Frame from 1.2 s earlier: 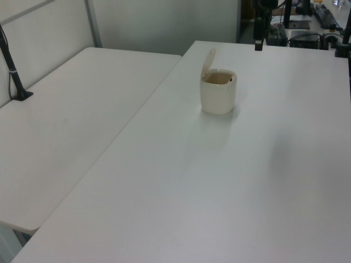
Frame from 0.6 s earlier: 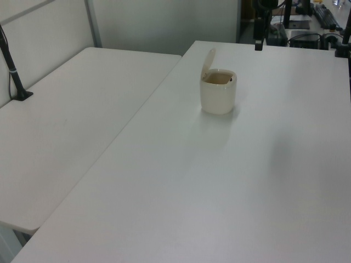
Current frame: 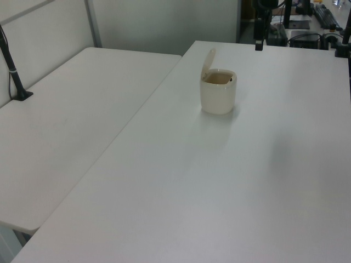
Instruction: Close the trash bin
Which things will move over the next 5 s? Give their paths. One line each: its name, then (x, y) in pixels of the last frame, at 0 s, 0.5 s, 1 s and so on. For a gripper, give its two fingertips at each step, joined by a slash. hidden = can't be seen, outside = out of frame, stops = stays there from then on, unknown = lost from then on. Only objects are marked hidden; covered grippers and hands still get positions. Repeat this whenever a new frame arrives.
cream trash bin lid: (208, 64) (208, 64) (208, 64) (208, 64) (208, 64) (208, 64) (208, 64) (212, 68) (217, 74) (218, 77) (218, 77)
gripper: (264, 39)/(259, 50) (262, 47)/(261, 48) (252, 50)/(252, 50) (229, 44)/(229, 44) (212, 36)/(211, 36) (206, 39)/(206, 39) (209, 46)/(209, 46) (215, 56)/(214, 56) (226, 70)/(226, 70) (227, 76)/(227, 77) (227, 77)/(227, 77)

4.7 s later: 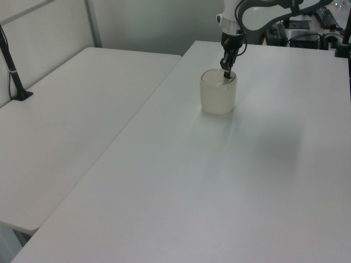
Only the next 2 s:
gripper: (227, 76)/(227, 77) (227, 77)/(227, 77) (236, 63)/(235, 63) (249, 46)/(249, 47) (261, 44)/(257, 52)

